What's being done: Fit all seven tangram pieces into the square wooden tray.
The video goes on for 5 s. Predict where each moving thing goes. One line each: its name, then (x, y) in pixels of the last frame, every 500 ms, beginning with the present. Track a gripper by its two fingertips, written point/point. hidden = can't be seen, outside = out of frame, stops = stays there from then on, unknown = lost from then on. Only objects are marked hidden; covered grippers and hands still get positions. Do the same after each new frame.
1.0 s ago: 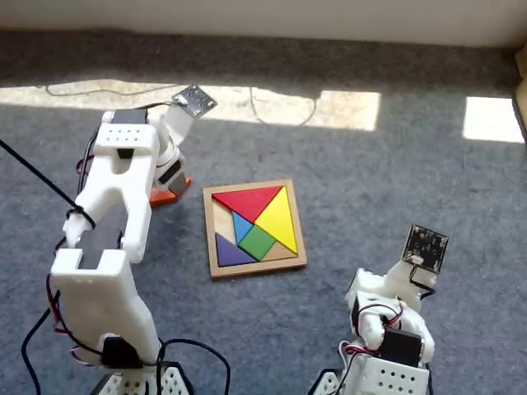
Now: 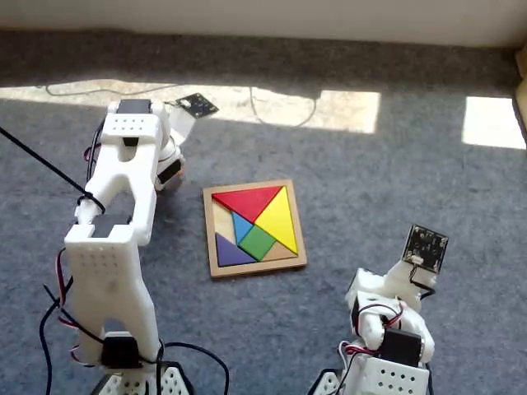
orange parallelogram tangram piece: (159, 187) (155, 180) (165, 184) (193, 207) (211, 219) (225, 228) (224, 224) stops
left gripper: (169, 193)/(155, 179) (168, 186)/(151, 174) (178, 192)/(159, 179) (204, 215)/(186, 201) (226, 219)/(203, 209) (248, 218)/(217, 213) (238, 229)/(214, 219) (231, 231)/(210, 221) (219, 214)/(208, 207) (207, 230)/(195, 224) (193, 242)/(180, 237)

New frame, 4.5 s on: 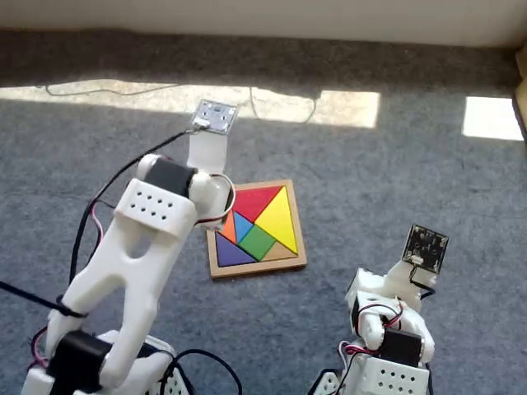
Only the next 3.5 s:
left gripper: (207, 230)/(195, 224) (193, 242)/(180, 237) (178, 254)/(165, 251) (161, 265)/(149, 263) (156, 286)/(144, 285) (156, 294)/(144, 292) stops

